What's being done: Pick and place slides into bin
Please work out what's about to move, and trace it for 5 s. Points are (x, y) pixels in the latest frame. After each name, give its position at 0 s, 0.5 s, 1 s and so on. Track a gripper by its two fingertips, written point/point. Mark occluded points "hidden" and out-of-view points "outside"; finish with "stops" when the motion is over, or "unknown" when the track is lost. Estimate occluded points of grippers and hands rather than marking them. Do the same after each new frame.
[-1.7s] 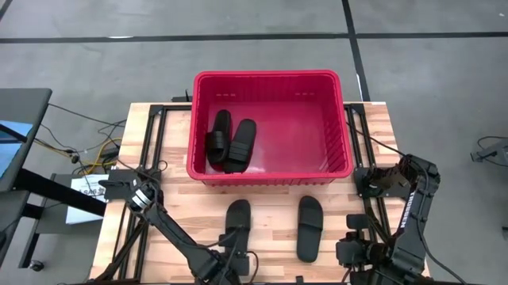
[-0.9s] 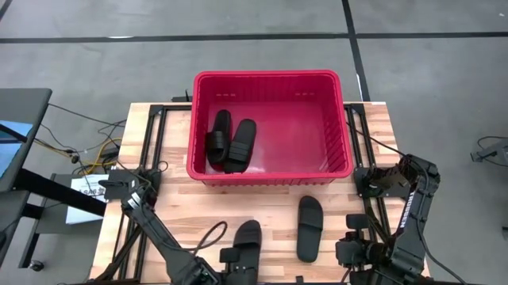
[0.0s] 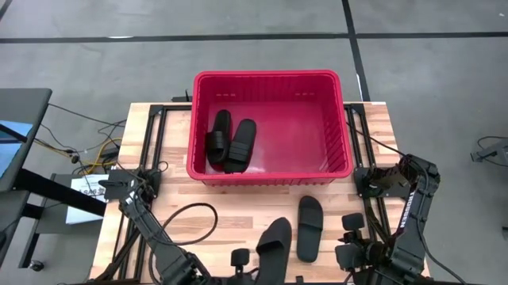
black slide sandal: (273, 256) (273, 208) (273, 160) (274, 126) (276, 121) (276, 129) (276, 134) (275, 138) stops
robot's left gripper: outside (284, 255)/(284, 255) (274, 179)/(274, 179) (271, 137)/(271, 137) (277, 136)/(277, 136) (276, 139)/(276, 139) (274, 141)/(274, 142) (272, 146)/(271, 152) (269, 144)/(267, 154) (264, 122)/(263, 134) (235, 86)/(239, 100)
robot's right gripper: (340, 246)/(339, 241) (334, 242)/(333, 237) (316, 222)/(315, 217) (304, 202)/(305, 197) (304, 198)/(305, 193) (305, 200)/(306, 195) (305, 199)/(306, 194) (306, 200)/(307, 195) (306, 201)/(307, 197) (305, 199)/(306, 194) (302, 196)/(304, 191)

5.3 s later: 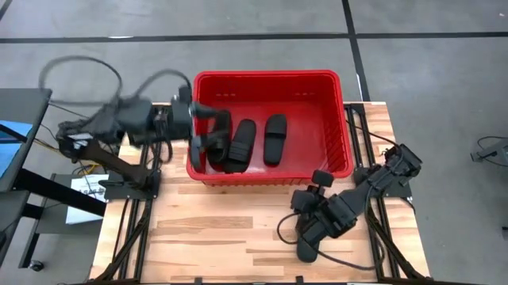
robot's left gripper: (227, 112)/(230, 128) (223, 157)/(225, 171) (228, 172)/(229, 186) (229, 185)/(228, 201) (227, 196)/(224, 211) stops
robot's right gripper: (301, 197)/(303, 193) (318, 223)/(319, 218) (315, 260)/(314, 254) (307, 264)/(308, 259) (305, 267)/(307, 256) (307, 273)/(309, 263) (306, 264)/(307, 253) (308, 267)/(309, 257) (310, 269)/(311, 259) (306, 265)/(307, 255) (303, 261)/(305, 252)

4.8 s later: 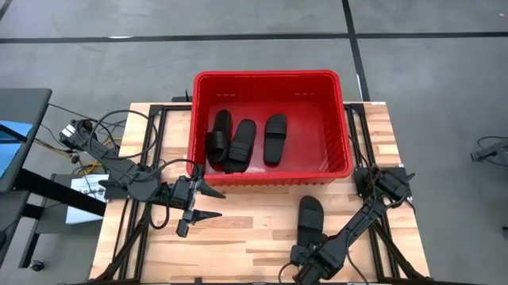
black slide sandal: (310, 229) (310, 229) (310, 229) (310, 230) (303, 237) (293, 249) (287, 229) (282, 202) (278, 173) (276, 138) (290, 115)
robot's left gripper: (226, 199)/(223, 214) (226, 199)/(223, 215) (226, 199)/(223, 215) (226, 199)/(223, 215) (226, 199)/(223, 215) (226, 199)/(223, 215) (226, 199)/(223, 215) (226, 199)/(223, 214) (226, 188)/(226, 203) (229, 175)/(230, 190) (230, 169)/(232, 183)
robot's right gripper: (305, 263)/(307, 254) (302, 257)/(304, 251) (303, 254)/(303, 254) (304, 258)/(304, 258) (299, 268)/(299, 268) (296, 275)/(296, 275) (297, 264)/(297, 264) (293, 251)/(293, 251) (291, 206)/(291, 206) (279, 162)/(279, 162) (285, 136)/(285, 136)

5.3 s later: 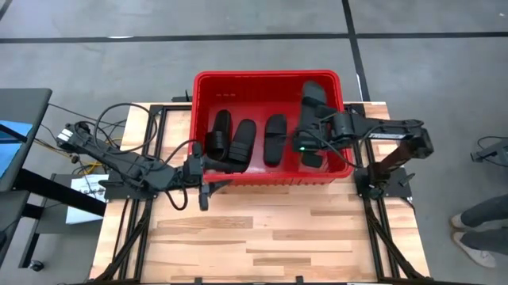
black slide sandal: (312, 114) (311, 123) (306, 130) (305, 133) (302, 131) stops
robot's left gripper: (231, 166)/(233, 179) (231, 161)/(234, 174) (231, 161)/(234, 174) (231, 161)/(234, 174) (231, 161)/(234, 174) (231, 161)/(234, 175) (231, 162)/(234, 175) (231, 162)/(234, 175) (231, 162)/(234, 175) (224, 154)/(227, 167) (190, 137)/(194, 149)
robot's right gripper: (309, 135)/(309, 135) (312, 138)/(312, 138) (309, 143)/(309, 143) (305, 143)/(305, 143) (303, 152)/(303, 152) (300, 153)/(300, 150) (300, 156)/(301, 148) (300, 151)/(301, 142) (296, 136)/(299, 127) (292, 121)/(296, 113) (306, 133)/(307, 126)

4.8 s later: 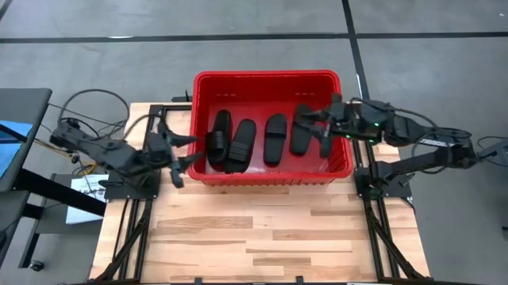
robot's left gripper: (202, 139)/(206, 152) (183, 145)/(187, 157) (182, 180)/(178, 195) (158, 203)/(146, 216) (160, 217)/(145, 228) (162, 211)/(149, 223) (187, 181)/(180, 194) (188, 178)/(181, 191) (189, 176)/(182, 189) (186, 184)/(176, 197) (202, 183)/(194, 194)
robot's right gripper: (297, 124)/(300, 116) (323, 143)/(322, 136) (346, 152)/(344, 146) (350, 176)/(345, 169) (369, 219)/(362, 213) (357, 231)/(350, 225) (328, 208)/(324, 201) (336, 203)/(332, 197) (337, 204)/(332, 199) (338, 202)/(334, 196) (343, 198)/(339, 193)

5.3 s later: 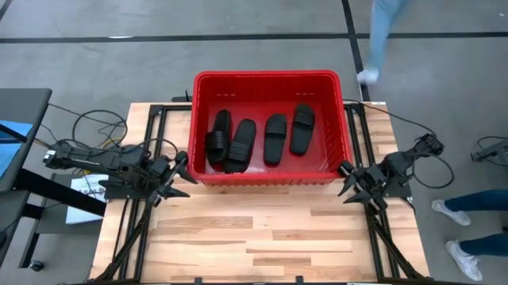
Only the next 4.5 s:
robot's right gripper: (342, 202)/(337, 197) (342, 205)/(337, 199) (341, 206)/(337, 201) (365, 222)/(358, 218) (359, 223)/(353, 220) (329, 201)/(326, 196) stops

